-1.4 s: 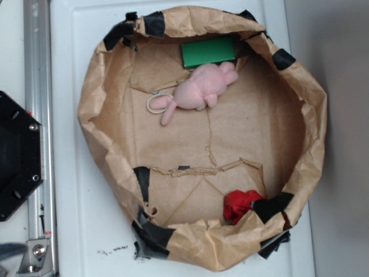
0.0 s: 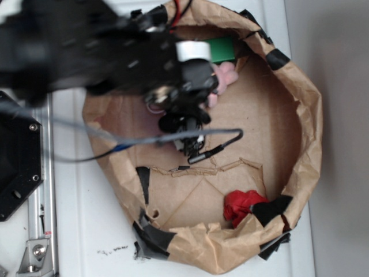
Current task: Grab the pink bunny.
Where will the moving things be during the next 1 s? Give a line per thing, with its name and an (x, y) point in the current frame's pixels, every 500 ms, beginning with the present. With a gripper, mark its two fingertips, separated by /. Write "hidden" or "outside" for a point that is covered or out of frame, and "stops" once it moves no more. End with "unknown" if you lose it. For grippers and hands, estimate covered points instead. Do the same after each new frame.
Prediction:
pink plush bunny: (199, 89) (198, 84) (195, 77)
robot's right gripper: (175, 87)/(193, 136) (206, 77)/(219, 122) (200, 76)/(212, 112)

